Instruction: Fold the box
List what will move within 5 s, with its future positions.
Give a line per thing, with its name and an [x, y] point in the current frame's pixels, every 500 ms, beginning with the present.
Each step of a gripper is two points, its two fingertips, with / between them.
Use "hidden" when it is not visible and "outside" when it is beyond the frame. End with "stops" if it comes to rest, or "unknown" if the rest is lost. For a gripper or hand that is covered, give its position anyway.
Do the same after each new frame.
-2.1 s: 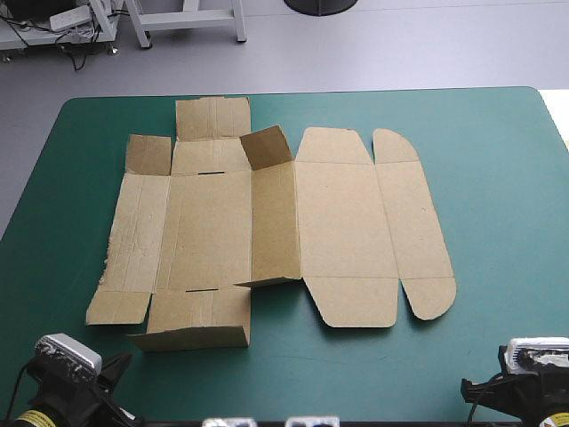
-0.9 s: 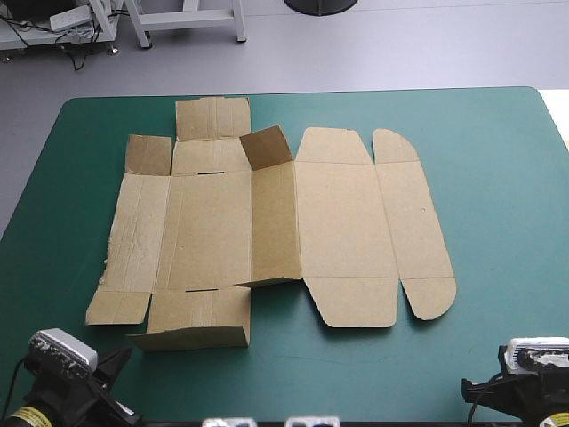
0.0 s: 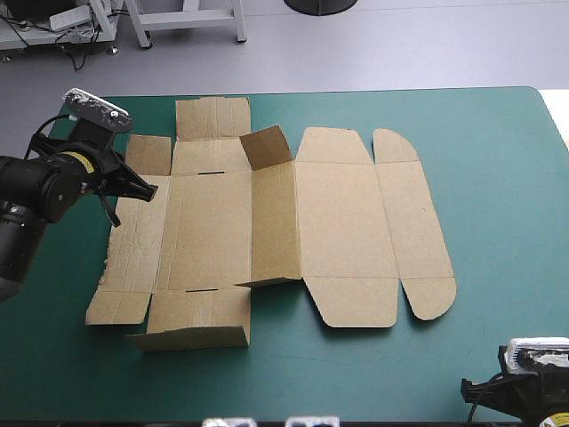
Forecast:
brown cardboard box: [273, 226] [273, 226] [273, 226] [273, 226] [273, 226] [275, 225] [288, 224] [292, 221] [301, 266] [313, 260] [316, 257]
left gripper: [108, 173]/[152, 195] [75, 199]/[89, 217] [70, 225]/[65, 240] [108, 254]/[100, 262] [130, 247]/[120, 256] [152, 241]/[139, 250] [163, 247]/[151, 251] [162, 229]/[157, 229] [181, 211]/[178, 208] [225, 165]/[222, 160] [258, 150]/[258, 145]

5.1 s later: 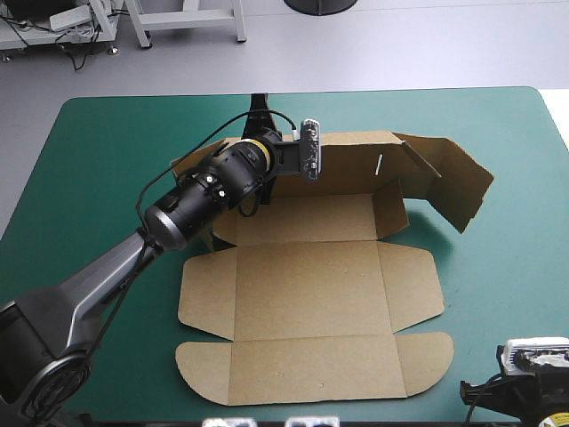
brown cardboard box: [316, 258] [314, 263] [316, 267] [315, 267] [315, 266] [312, 267] stops
left gripper: [265, 149]/[265, 144] [262, 161]/[261, 156] [263, 167]/[262, 162] stops
right gripper: [501, 349]/[545, 351] [502, 299]/[544, 297] [464, 171]/[492, 156] [436, 76]/[457, 79] [423, 96]/[434, 107] [420, 127]/[428, 135] [412, 155]/[419, 160] [407, 187]/[412, 190] [408, 199]/[412, 204] [401, 204]/[405, 210] [385, 199]/[391, 205]

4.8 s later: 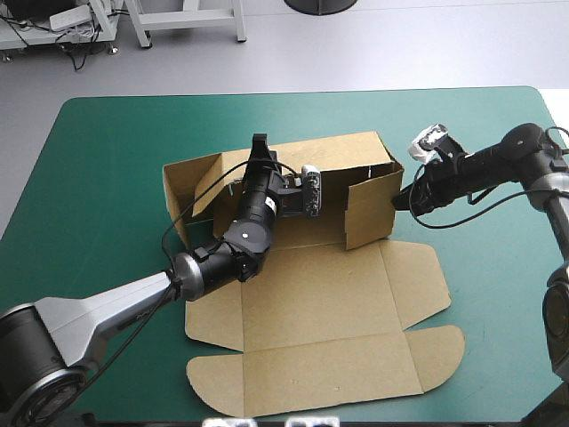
brown cardboard box: [310, 269] [310, 269] [315, 268] [311, 268] [318, 268] [307, 272] [303, 283] [303, 280] [300, 263] [299, 259] [298, 259]
left gripper: [262, 167]/[261, 162] [261, 167]/[261, 162] [261, 166]/[260, 161] [270, 178]/[270, 143] [269, 129]/[224, 128] [197, 133]/[133, 132] [138, 158]/[97, 152] [126, 174]/[107, 168] [130, 182]/[115, 175] [133, 187]/[119, 180] [134, 190]/[121, 183]
right gripper: [392, 201]/[397, 207] [374, 195]/[383, 201] [377, 184]/[387, 201] [375, 185]/[386, 204] [377, 184]/[384, 197] [368, 188]/[377, 194] [369, 192]/[377, 195] [372, 182]/[381, 184] [370, 163]/[383, 165] [383, 125]/[405, 127] [381, 135]/[405, 137]

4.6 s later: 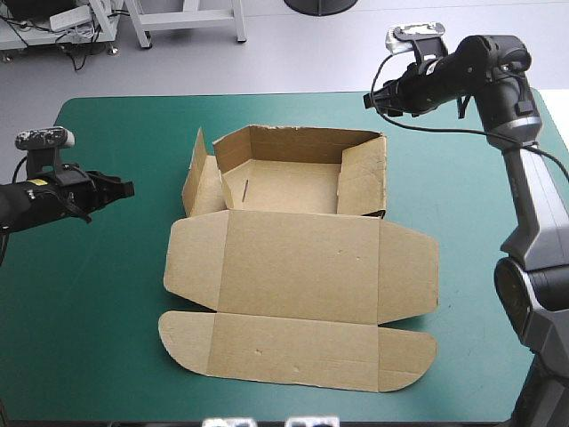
brown cardboard box: [299, 259] [298, 259] [298, 259] [309, 245] [327, 222] [345, 198] [349, 193] stops
left gripper: [133, 189]/[120, 181] [134, 191]/[121, 183] [134, 193]/[122, 185] [134, 184]/[124, 177] [133, 167]/[125, 161] [132, 150]/[127, 145] [142, 146]/[138, 141] [155, 143]/[153, 138] [169, 138]/[167, 133] [182, 137]/[181, 132] [196, 136]/[195, 131]
right gripper: [389, 112]/[414, 115] [378, 144]/[401, 146] [368, 176]/[389, 177] [381, 172]/[400, 174] [412, 142]/[429, 146] [442, 113]/[458, 119] [447, 105]/[462, 112] [441, 103]/[456, 110] [431, 102]/[447, 110] stops

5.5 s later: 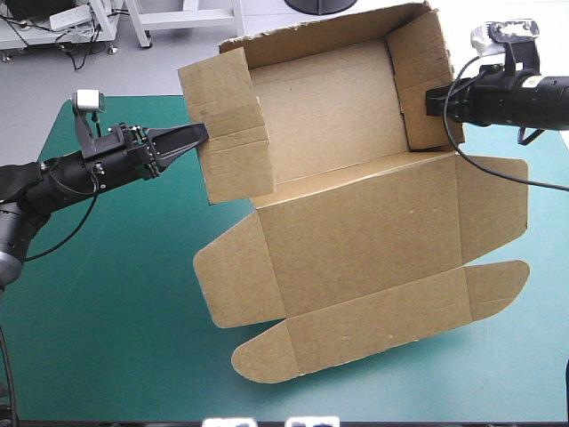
brown cardboard box: [349, 189] [336, 194] [327, 193] [314, 201] [305, 231] [300, 273] [297, 285] [300, 282] [306, 279] stops
left gripper: [208, 136]/[205, 127] [224, 142]/[222, 133] [222, 140]/[220, 131] [202, 151]/[205, 135] [195, 173]/[202, 155] [198, 197]/[207, 183] [201, 203]/[208, 196] [198, 205]/[215, 201] [194, 209]/[226, 204] [192, 193]/[222, 183] [185, 179]/[212, 166]
right gripper: [429, 104]/[444, 112] [395, 119]/[411, 125] [383, 120]/[399, 126] [363, 128]/[379, 132] [350, 151]/[363, 153] [345, 180]/[354, 180] [343, 193]/[351, 192] [348, 189]/[357, 187] [356, 179]/[366, 179] [351, 172]/[364, 171] [347, 164]/[361, 162]

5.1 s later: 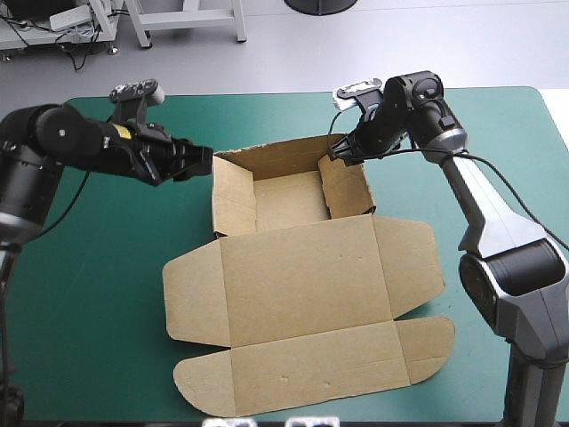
brown cardboard box: [306, 279] [306, 279] [307, 279] [369, 264] [431, 248] [492, 233] stops
left gripper: [184, 177]/[210, 163] [149, 259]/[172, 255] [115, 338]/[135, 345] [110, 341]/[130, 348] [105, 345]/[125, 352] [100, 348]/[120, 355] [101, 347]/[120, 354] [102, 335]/[122, 342] [104, 353]/[118, 358] [110, 354]/[120, 358] [111, 353]/[122, 358]
right gripper: [346, 163]/[360, 161] [350, 170]/[361, 168] [356, 177]/[363, 175] [425, 175]/[432, 175] [494, 173]/[501, 175] [561, 172]/[567, 174] outside [539, 138]/[567, 122] [517, 305]/[558, 308] [494, 333]/[538, 334] [482, 335]/[528, 330]

